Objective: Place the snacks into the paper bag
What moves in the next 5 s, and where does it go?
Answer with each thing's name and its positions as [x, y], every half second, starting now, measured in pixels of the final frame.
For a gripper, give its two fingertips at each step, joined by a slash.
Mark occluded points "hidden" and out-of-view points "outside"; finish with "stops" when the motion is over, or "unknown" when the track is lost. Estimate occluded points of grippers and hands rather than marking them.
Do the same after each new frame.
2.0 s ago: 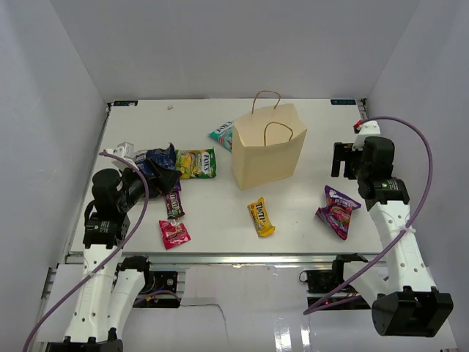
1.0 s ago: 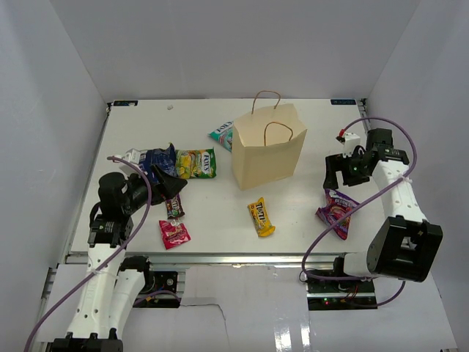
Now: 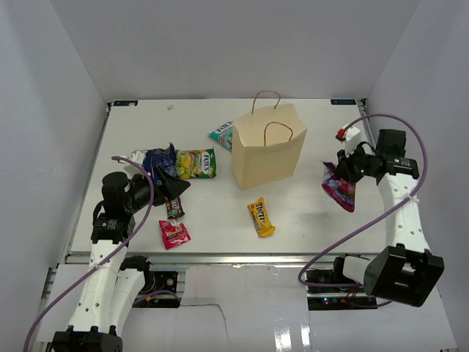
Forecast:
purple and pink candy pouch: [339, 186] [315, 100] [284, 95] [267, 149] hidden hidden hidden hidden hidden hidden hidden
yellow M&M's packet: [261, 217] [261, 217] [261, 217] [261, 217] [261, 217] [261, 217] [260, 217] [252, 209] [237, 139] [262, 109] hidden
robot's left gripper: [174, 188]/[189, 183] [175, 188]/[190, 183] [175, 188]/[189, 184] [177, 189]/[191, 183] [189, 194]/[203, 186] [235, 210]/[253, 205] [252, 223]/[265, 219] [250, 220]/[251, 219] [236, 151]/[237, 151] [258, 103]/[259, 104] [257, 133]/[265, 138]
robot's right gripper: [336, 172]/[337, 171] [324, 84]/[326, 83] [293, 75]/[295, 74] [276, 100]/[289, 93] [285, 114]/[305, 96] [307, 173]/[323, 158] [309, 184]/[324, 171] [309, 185]/[323, 172] [309, 185]/[323, 171] [308, 189]/[320, 175] [307, 191]/[319, 177]

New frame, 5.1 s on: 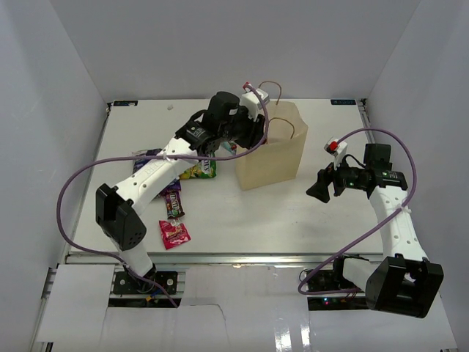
teal Fox's candy bag: [229, 137] [229, 137] [229, 137] [230, 137] [232, 136] [218, 97] [236, 93] [257, 105] [266, 134] stops
robot's left gripper: [257, 134]/[265, 140] [207, 120]/[222, 115] [214, 147]/[224, 135] [221, 145]/[228, 135] [226, 138]/[226, 137] [208, 97]/[209, 96] [215, 84]/[216, 84] [255, 102]/[256, 103] [250, 106]/[263, 109] [189, 145]/[205, 146] [131, 182]/[145, 177]
robot's right gripper: [307, 191]/[319, 178] [307, 192]/[319, 181] [308, 192]/[321, 181] [308, 191]/[321, 181] [308, 191]/[321, 181] [307, 191]/[320, 181] [307, 191]/[320, 180] [307, 191]/[320, 180] [305, 199]/[314, 184] [264, 233]/[260, 211] [174, 248]/[184, 230]

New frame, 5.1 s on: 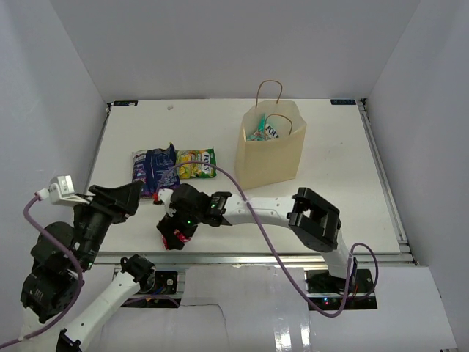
small red snack packet: [174, 233] [172, 232] [169, 224] [173, 227] [174, 227] [181, 223] [203, 192] [243, 97] [276, 100] hidden hidden
brown and purple M&M's packet: hidden [174, 202] [174, 202] hidden hidden hidden [183, 200] [183, 200] hidden [183, 200] [184, 199]
robot's left gripper: [128, 184]/[142, 179] [123, 200]/[136, 192] [124, 205]/[136, 197] [127, 206]/[139, 198] [130, 206]/[141, 199] [132, 207]/[144, 199] [151, 211]/[164, 201] [168, 205]/[186, 194] [185, 214]/[202, 200] [179, 207]/[193, 191] [183, 207]/[188, 202]
robot's right gripper: [169, 246]/[180, 228] [165, 243]/[179, 226] [181, 231]/[186, 224] [180, 237]/[193, 218] [166, 226]/[182, 212] [177, 222]/[179, 219] [195, 192]/[195, 191] [243, 88]/[244, 86] [274, 99]/[275, 98] [287, 119]/[297, 105] [299, 150]/[309, 137]

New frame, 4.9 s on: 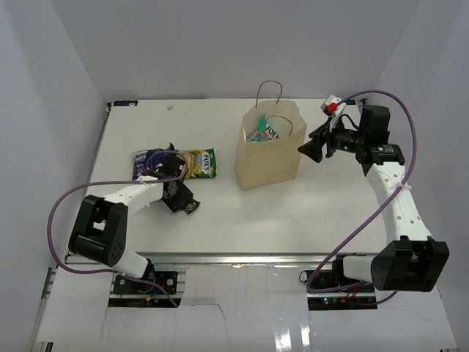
brown and purple M&M's packet: [183, 201] [188, 190] [210, 100] [259, 109] hidden hidden hidden hidden hidden hidden hidden
large dark blue snack bag: [155, 172] [155, 172] [155, 172] [155, 172] [155, 172] [155, 172] [155, 172] [154, 173] [158, 171] [176, 167] [194, 173]
robot's left gripper: [182, 208]/[190, 201] [197, 190]/[197, 190] [215, 106]/[215, 106] [264, 120]/[266, 120] [241, 116]/[257, 120] [166, 164]/[188, 161] [159, 165]/[178, 166] [156, 168]/[174, 169] [162, 173]/[162, 173] [175, 156]/[176, 156] [190, 162]/[191, 162]
robot's right gripper: [298, 148]/[308, 135] [305, 149]/[317, 136] [306, 152]/[318, 139] [307, 156]/[319, 144] [304, 169]/[312, 156] [301, 197]/[307, 183] [301, 200]/[306, 186] [301, 200]/[306, 186] [301, 200]/[306, 186] [301, 202]/[303, 186] [277, 219]/[270, 195]

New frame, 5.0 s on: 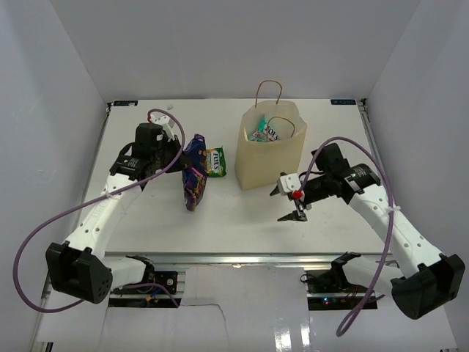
large dark blue snack bag: [194, 172] [196, 190] [199, 206] [197, 210] [200, 209] [210, 202] [210, 202] [210, 202] [217, 209] [213, 204] [203, 180]
robot's left gripper: [190, 162]/[191, 162] [194, 180]/[195, 180] [198, 193]/[198, 193] [198, 196]/[199, 196] [195, 189]/[203, 191] [174, 156]/[190, 166] [156, 167]/[177, 176] [155, 171]/[177, 177] [157, 171]/[178, 177] [155, 172]/[176, 179] [154, 168]/[175, 176]
robot's right gripper: [277, 219]/[270, 195] [243, 198]/[232, 171] [214, 185]/[198, 161] [212, 198]/[201, 186] [210, 196]/[206, 190] [202, 161]/[201, 160] [206, 196]/[195, 174] [217, 207]/[204, 187] [222, 213]/[217, 206] [216, 207]/[211, 197] [205, 178]/[202, 166]

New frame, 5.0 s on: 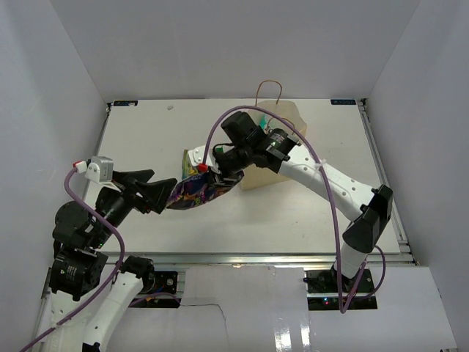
large dark blue snack bag: [203, 189] [218, 106] [273, 93] [277, 107] [282, 113] [282, 116] [278, 121] [274, 143] stops
robot's left gripper: [154, 169]/[175, 176] [150, 161]/[172, 172] [163, 163]/[183, 173] [170, 165]/[188, 174] [174, 165]/[192, 173] [176, 164]/[194, 173] [181, 163]/[198, 170] [189, 169]/[206, 161] [190, 164]/[203, 146] [192, 178]/[203, 160] [201, 177]/[207, 166]
robot's right gripper: [207, 186]/[203, 175] [227, 99]/[230, 86] [278, 100]/[283, 90] [283, 109]/[287, 98] [287, 115]/[290, 105] [287, 119]/[291, 109] [277, 123]/[282, 115] [273, 100]/[285, 82] [304, 105]/[320, 90] [323, 132]/[340, 122] [320, 140]/[336, 130]

